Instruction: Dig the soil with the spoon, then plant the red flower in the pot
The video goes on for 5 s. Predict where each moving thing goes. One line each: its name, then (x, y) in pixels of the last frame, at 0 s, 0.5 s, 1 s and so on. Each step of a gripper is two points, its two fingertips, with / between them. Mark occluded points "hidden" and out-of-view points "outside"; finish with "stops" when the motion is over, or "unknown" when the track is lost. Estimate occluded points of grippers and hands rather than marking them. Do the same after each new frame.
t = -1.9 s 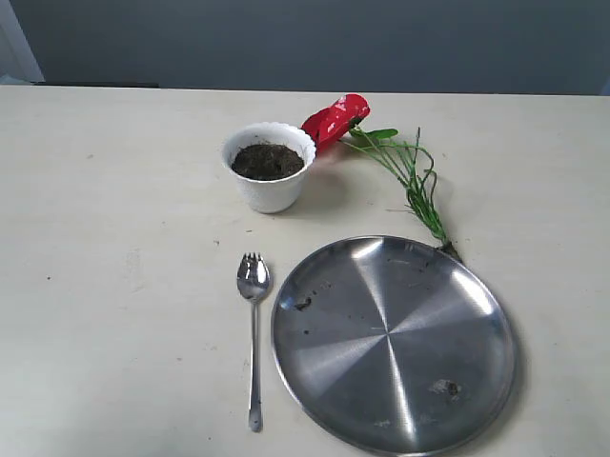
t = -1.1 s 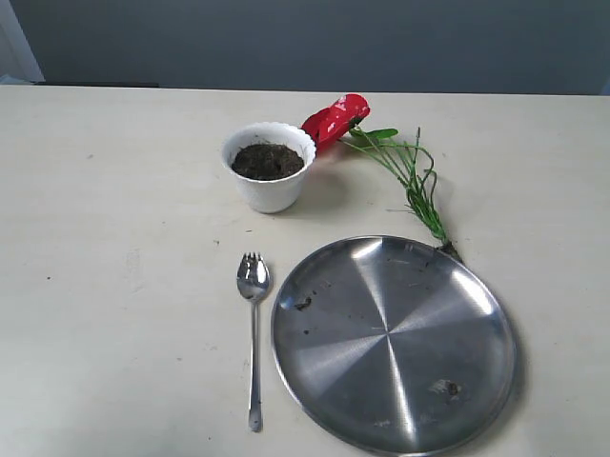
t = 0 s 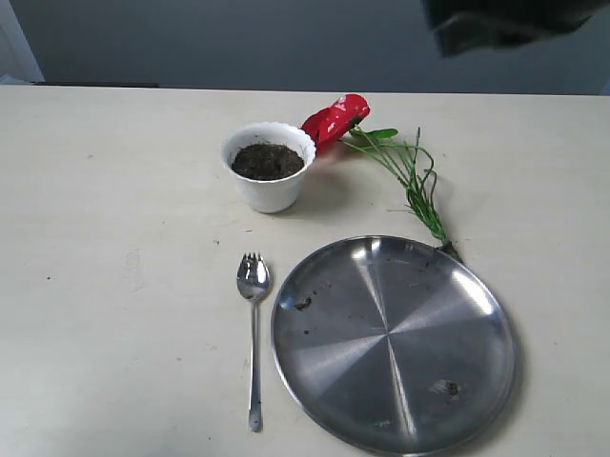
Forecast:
metal spork spoon: (254, 328) (254, 328) (254, 328) (254, 328) (254, 328) (254, 328) (254, 328) (253, 328) (252, 328) (244, 316) (203, 253)
robot's right gripper: (439, 40)/(439, 40) (256, 281)/(276, 263) (218, 324)/(259, 294) (215, 335)/(258, 310) (211, 330)/(256, 309) (209, 325)/(256, 309) (213, 315)/(261, 304) (215, 314)/(263, 304) (226, 325)/(263, 317) (244, 323)/(247, 322) (199, 263)/(202, 262)

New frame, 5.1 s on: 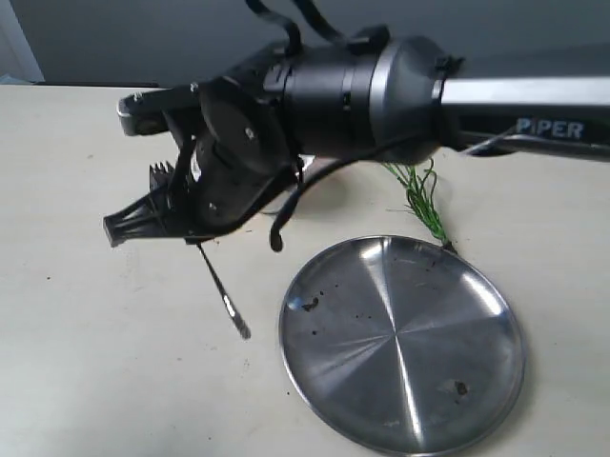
metal spork spoon: (195, 240) (294, 127) (301, 103) (308, 79) (304, 100) (294, 102) (288, 107) (286, 104) (307, 94) (301, 107) (297, 103)
robot's right gripper: (190, 234)/(193, 233) (318, 65)/(319, 61) (315, 49)/(313, 46) (311, 76)/(309, 74) (306, 106)/(304, 105) (293, 112)/(291, 111) (287, 115)/(285, 114) (283, 116)/(281, 115) (306, 95)/(304, 94) (302, 114)/(300, 113) (300, 92)/(298, 91)

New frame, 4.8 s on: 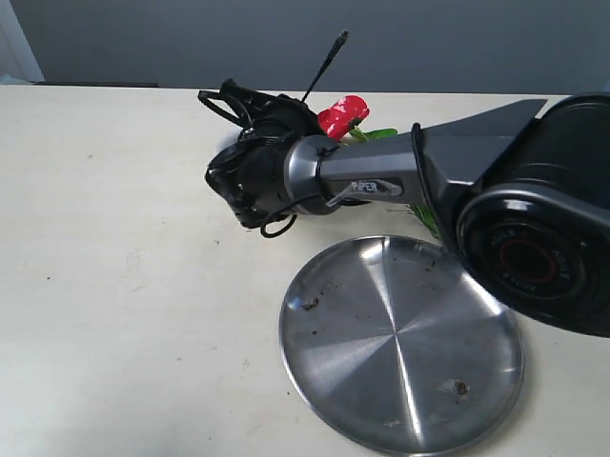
metal spork spoon: (300, 106) (293, 99) (294, 104) (363, 99) (380, 200) (382, 306) (385, 315) (376, 322) stops
robot's right gripper: (302, 107)/(300, 106) (294, 103)/(292, 101) (295, 117)/(293, 116) (362, 78)/(363, 75) (351, 208)/(353, 206) (379, 302)/(381, 301) (379, 304)/(381, 303) (373, 306)/(387, 298) (379, 205)/(404, 194) (412, 152)/(458, 136) (382, 99)/(427, 80)

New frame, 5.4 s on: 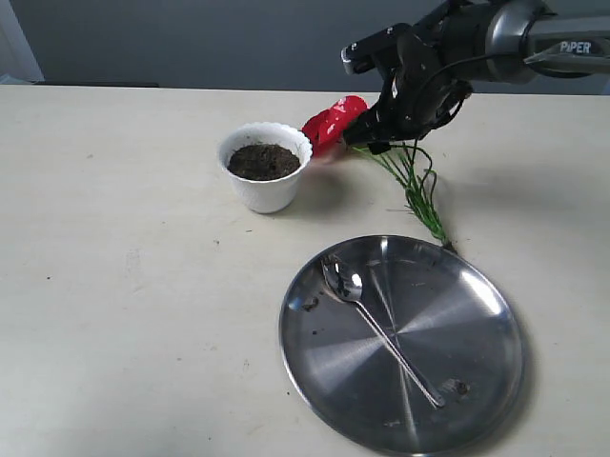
red flower with green stems: (379, 160) (381, 162) (375, 105) (367, 33) (346, 29) (321, 31) (316, 26) (305, 34) (279, 24) (264, 29) (259, 36)
robot's right gripper: (378, 148)/(417, 129) (391, 173)/(394, 172) (384, 110)/(386, 109) (372, 3)/(376, 3) outside outside outside outside outside (269, 1)/(272, 1) (271, 23)/(274, 22)

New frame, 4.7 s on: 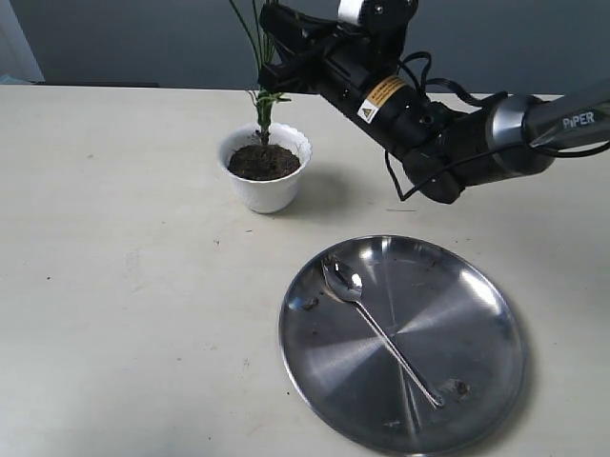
red flower with green stems: (260, 33) (259, 37) (239, 49) (219, 59) (219, 62) (218, 63) (217, 65) (217, 63) (216, 61) (209, 65) (215, 66)
robot's right gripper: (268, 10)/(271, 10) (269, 14)/(271, 14) (264, 71)/(266, 70) (257, 81)/(260, 81) (261, 89)/(263, 89) (260, 91)/(262, 91) (257, 94)/(259, 94) (251, 117)/(264, 114) (248, 111)/(267, 107) (242, 95)/(262, 89) (253, 98)/(263, 95)

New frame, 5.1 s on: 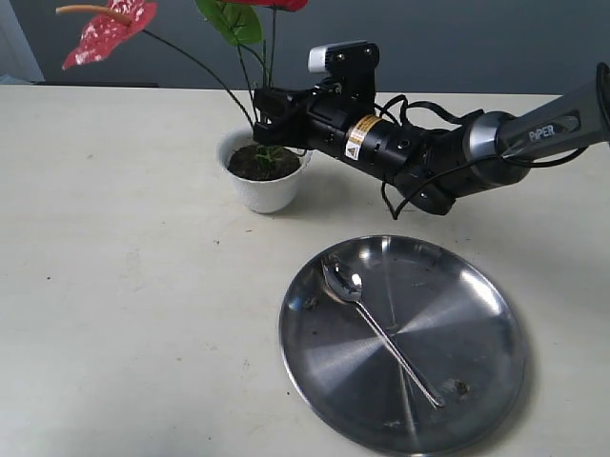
red flower with green stems: (217, 66) (217, 67) (214, 70) (224, 60) (234, 50) (223, 58) (219, 61) stops
robot's right gripper: (258, 97)/(262, 96) (263, 99)/(266, 98) (258, 106)/(281, 100) (261, 77)/(286, 69) (273, 72)/(299, 62) (283, 88)/(308, 77) (422, 79)/(422, 79) (511, 40)/(511, 40) (597, 22)/(598, 22) outside outside

